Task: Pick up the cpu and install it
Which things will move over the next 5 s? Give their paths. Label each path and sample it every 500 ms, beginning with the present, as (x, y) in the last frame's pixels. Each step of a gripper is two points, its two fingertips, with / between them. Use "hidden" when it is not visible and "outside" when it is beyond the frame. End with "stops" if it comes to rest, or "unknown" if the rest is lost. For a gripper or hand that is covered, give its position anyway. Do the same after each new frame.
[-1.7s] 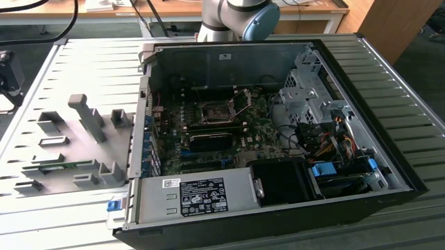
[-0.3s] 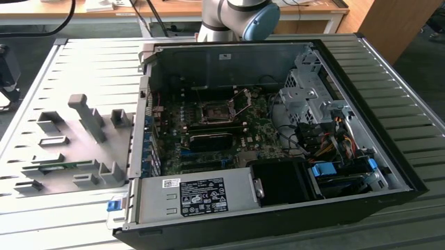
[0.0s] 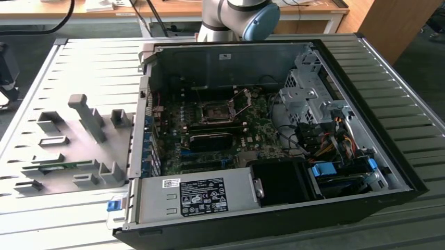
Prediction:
gripper: (18, 111)/outside (16, 109)/outside (14, 107)/outside (12, 105)/outside (10, 103)/outside (8, 101)/outside (6, 99)/outside (4, 97)/outside (2, 95)/outside outside outside

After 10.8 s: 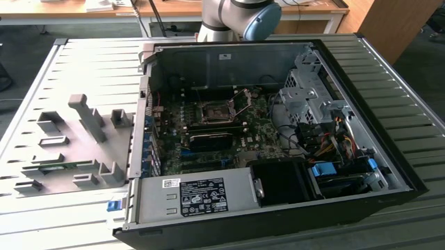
square silver CPU: hidden hidden hidden hidden (0, 54) (2, 54) (5, 54) (9, 54) (15, 53) (21, 53) (28, 53)
gripper: (1, 71)/outside (6, 70)/outside (10, 70)/outside (15, 69)/outside (19, 69)/outside (24, 69)/outside (29, 68)/outside (34, 68)/(1, 70) (39, 67)/(7, 70) (45, 67)/(13, 70) (51, 67)/(19, 69)

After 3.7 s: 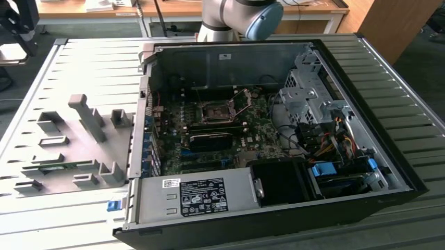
square silver CPU: (11, 53) (18, 53) (24, 53) (30, 53) (37, 53) (45, 52) (51, 52) (57, 52) (61, 52) (65, 51) (68, 51)
gripper: (36, 68)/(3, 70) (42, 67)/(9, 70) (47, 67)/(15, 69) (53, 66)/(21, 69) (59, 66)/(27, 68) (66, 65)/(34, 68) (72, 65)/(40, 67) (77, 64)/(46, 67) (82, 64)/(51, 66) (85, 64)/(54, 66) (88, 64)/(57, 66)

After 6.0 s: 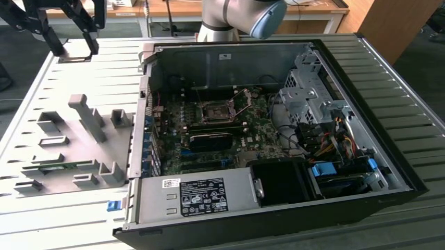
square silver CPU: (76, 51) (81, 51) (85, 51) (90, 51) (97, 51) (104, 51) (111, 50) (117, 50) (120, 50) (125, 50) (130, 50)
gripper: (96, 63)/(65, 65) (100, 63)/(69, 65) (102, 62)/(72, 65) (108, 62)/(77, 64) (116, 61)/(85, 64) (124, 61)/(94, 63) (130, 60)/(101, 62) (134, 60)/(105, 62) (138, 60)/(108, 62) (141, 60)/(112, 62) (148, 60)/(119, 62)

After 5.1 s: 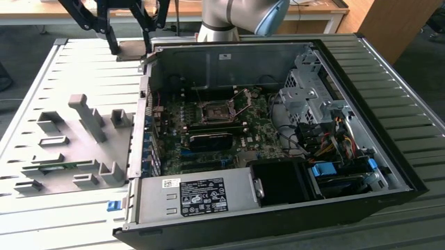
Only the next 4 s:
square silver CPU: (131, 50) (136, 50) (140, 50) (145, 50) (148, 51) (150, 51) (153, 51) (156, 51) (159, 51)
gripper: (149, 59)/(120, 62) (154, 59)/(125, 61) (158, 59)/(129, 61) (161, 59)/(132, 61) (164, 59)/(135, 61) (167, 59)/(138, 61) (169, 59)/(141, 61) (172, 59)/(144, 61) (174, 59)/(146, 61)

